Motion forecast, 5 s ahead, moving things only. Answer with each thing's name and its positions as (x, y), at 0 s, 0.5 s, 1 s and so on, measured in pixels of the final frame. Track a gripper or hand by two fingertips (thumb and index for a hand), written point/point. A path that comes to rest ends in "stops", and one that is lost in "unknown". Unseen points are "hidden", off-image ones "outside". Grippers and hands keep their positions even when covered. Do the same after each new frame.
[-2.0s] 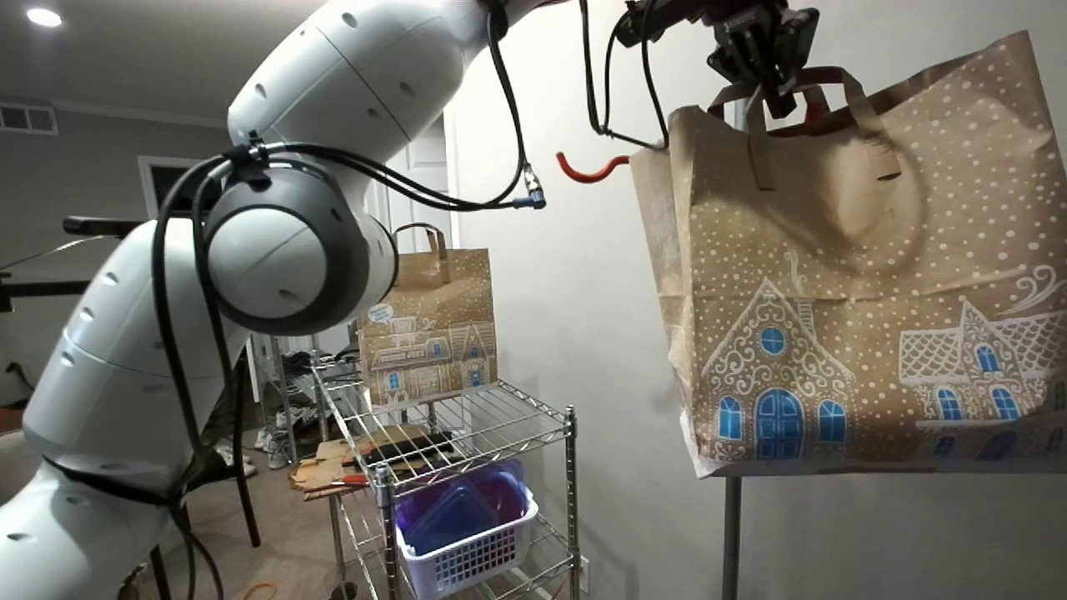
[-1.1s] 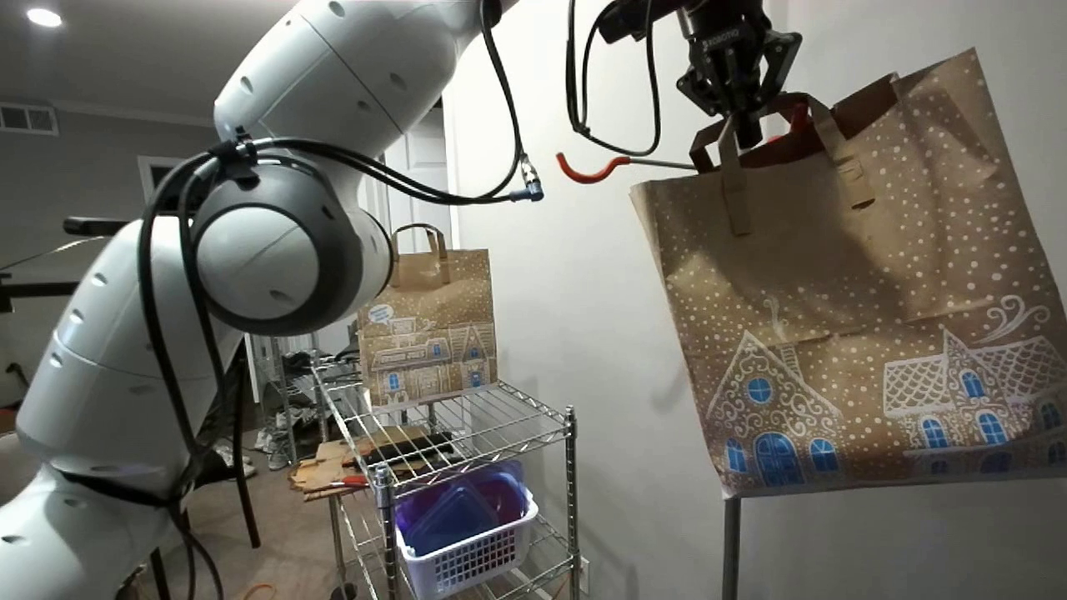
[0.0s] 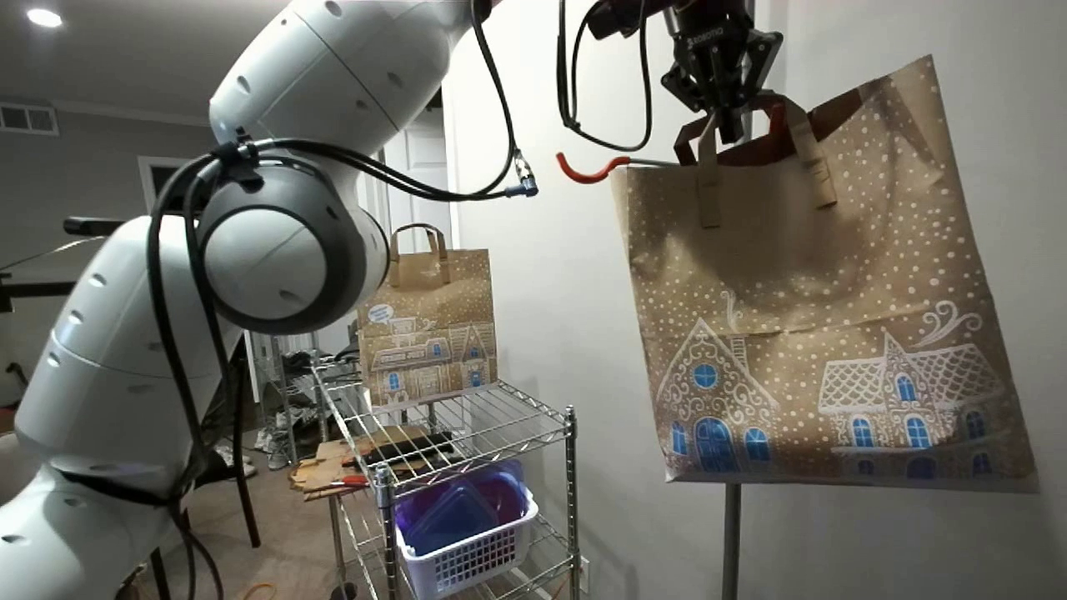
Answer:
brown paper bag with house print: (812, 300) (803, 300) (814, 306) (793, 318) (782, 327) (796, 335) (796, 342) (791, 341) (804, 344) (788, 341) (803, 345)
gripper: (738, 140)/(735, 140) (735, 140)/(732, 140) (745, 147)/(742, 148) (740, 156)/(726, 159) (738, 131)/(691, 141) (705, 91)/(642, 111) (676, 91)/(617, 111) (651, 81)/(595, 103) (614, 52)/(563, 77) (595, 54)/(550, 75) (604, 75)/(564, 90)

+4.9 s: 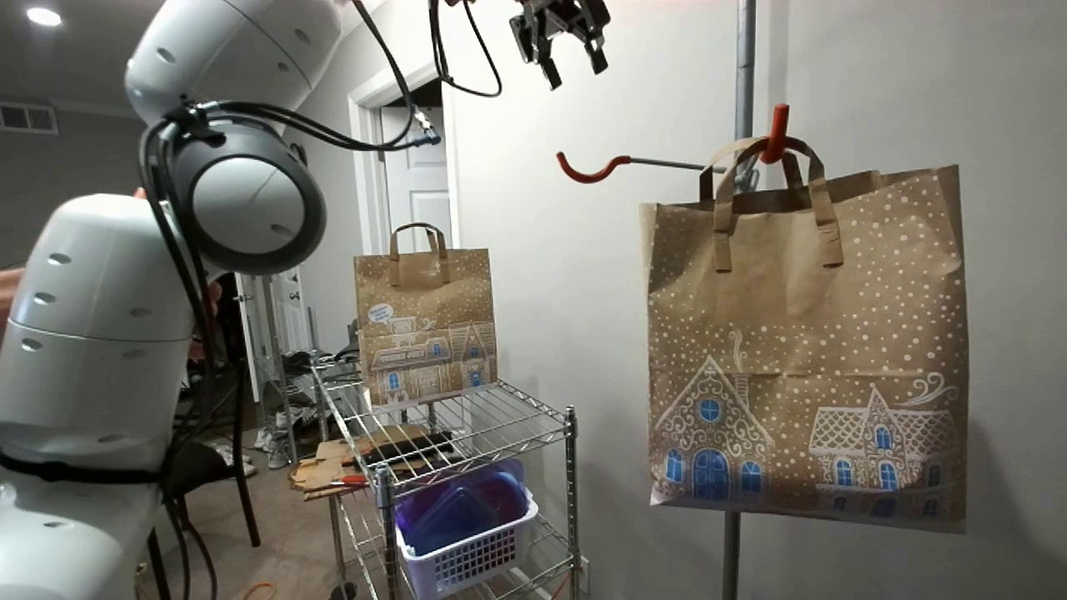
human hand: (140, 193)/(217, 290) (118, 192)/(199, 287) (113, 200)/(190, 283) (117, 216)/(179, 280) (117, 219)/(179, 281) (117, 222)/(180, 282) (117, 225)/(180, 283) (102, 230)/(158, 276) (79, 234)/(125, 270) (70, 237)/(115, 269) (68, 238)/(112, 272)
gripper: (601, 71)/(561, 87) (592, 83)/(552, 97) (560, 97)/(522, 108) (539, 69)/(499, 83) (541, 60)/(499, 80) (553, 75)/(509, 93) (544, 70)/(501, 89) (510, 41)/(469, 64) outside/(421, 20) outside/(407, 17) outside/(403, 21)

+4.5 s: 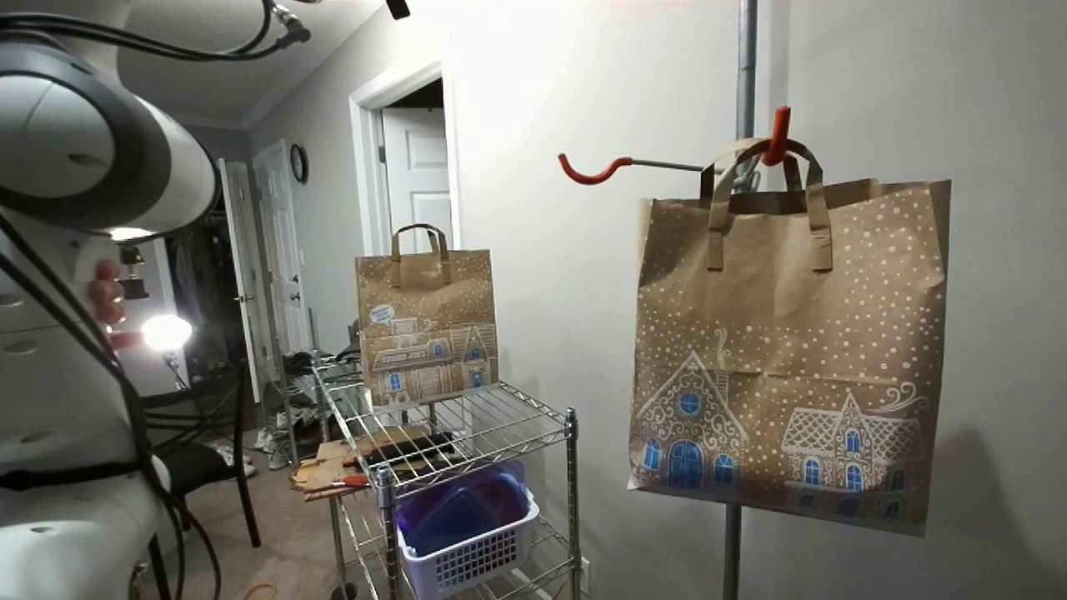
human hand: (70, 237)/(115, 268) (68, 238)/(112, 272) (65, 240)/(109, 275) (63, 242)/(107, 278) (63, 243)/(108, 279) (62, 244)/(109, 280) (42, 247)/(87, 278) (8, 255)/(41, 279) (0, 275)/(17, 300) outside outside
gripper: outside/(407, 16) outside/(403, 21) outside/(389, 20) outside/(368, 42) outside/(375, 46) outside/(370, 32) outside/(348, 21) outside/(354, 72) (446, 93)/(416, 160) (473, 166)/(428, 226) (471, 175)/(426, 234)

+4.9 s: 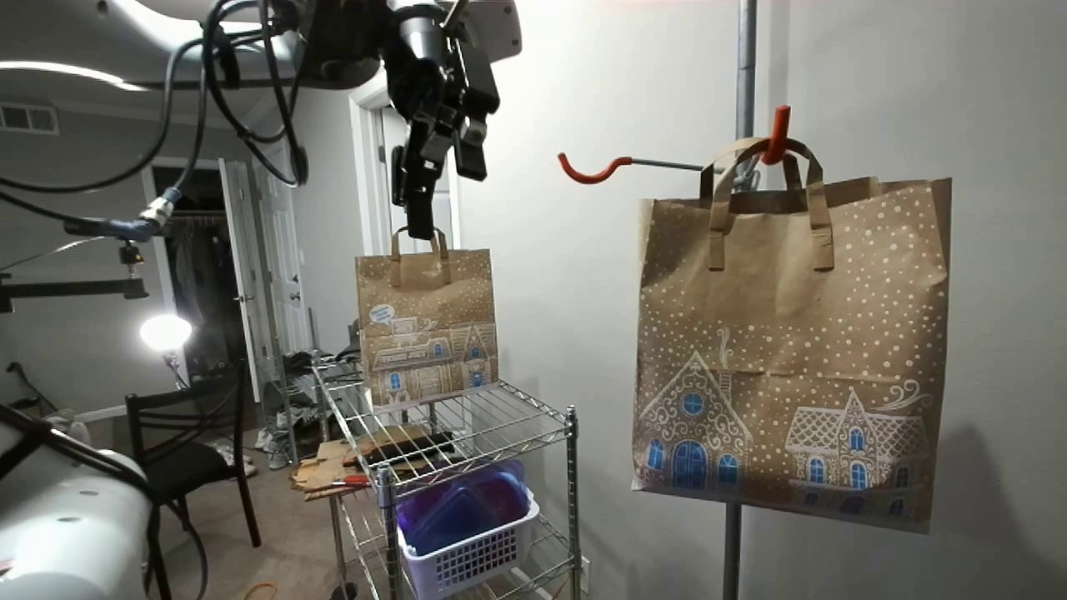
gripper: (470, 175)/(425, 233) (471, 175)/(427, 233) (413, 203)/(384, 237) (371, 232)/(358, 247) (376, 237)/(365, 241) (378, 238)/(366, 241) (378, 238)/(366, 242) (404, 245)/(389, 246) (395, 230)/(377, 227) (405, 243)/(387, 241) (412, 244)/(394, 240)

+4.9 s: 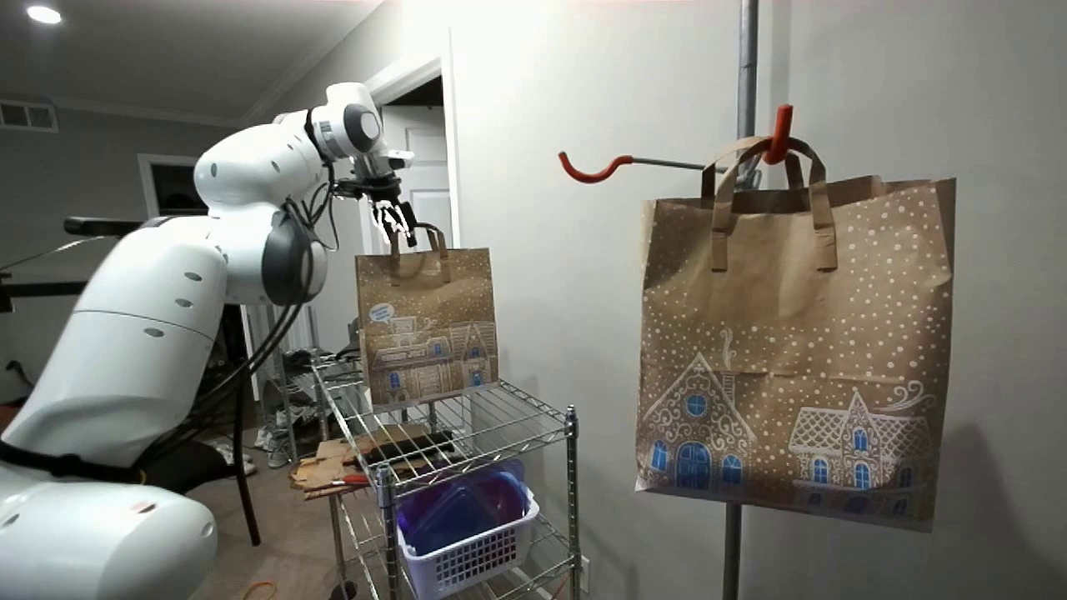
brown paper bag with storefront print: (427, 323) (419, 323) (411, 323) (408, 323) (408, 323) (408, 323) (409, 323) (412, 323) (412, 323) (415, 309) (418, 295)
gripper: (413, 246)/(395, 242) (402, 241)/(381, 237) (397, 244)/(376, 244) (402, 248)/(388, 249) (403, 249)/(392, 250) (400, 245)/(381, 246) (397, 244)/(376, 244) (416, 250)/(398, 252) (418, 248)/(409, 250) (412, 232)/(411, 232) (418, 204)/(418, 204)

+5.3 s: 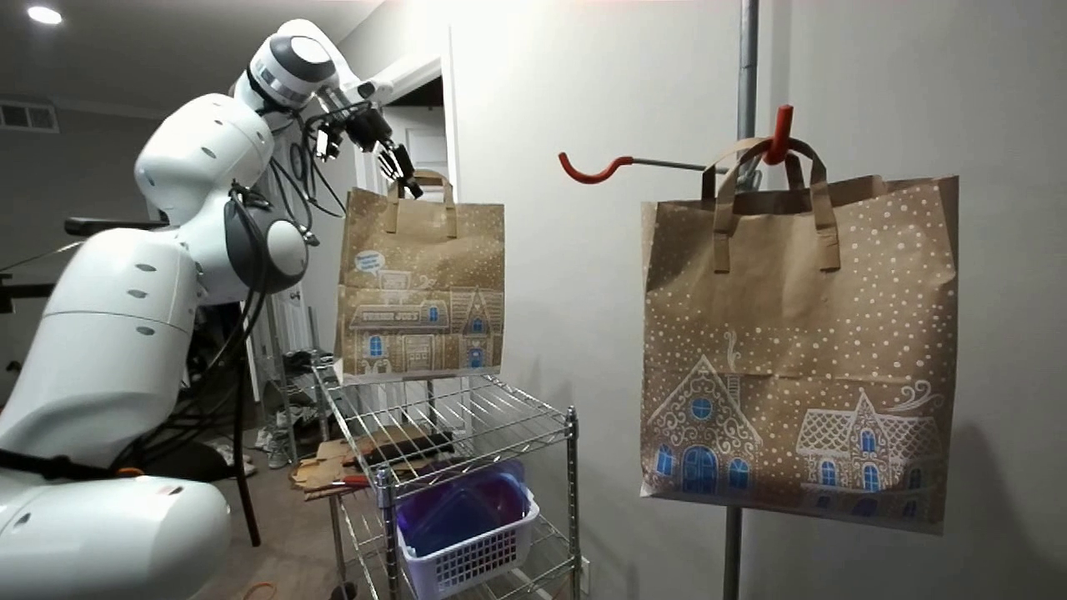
brown paper bag with storefront print: (420, 285) (386, 273) (405, 262) (434, 272) (446, 273) (480, 268) (521, 260) (546, 258) (561, 261) (545, 272) (572, 260)
gripper: (420, 195)/(420, 196) (401, 172)/(401, 172) (424, 153)/(424, 153) (455, 164)/(455, 164) (463, 161)/(462, 161) (501, 159)/(500, 159) (535, 139)/(534, 140) (550, 102)/(549, 103) (524, 135)/(523, 135) (528, 154)/(527, 154) (553, 138)/(552, 139)

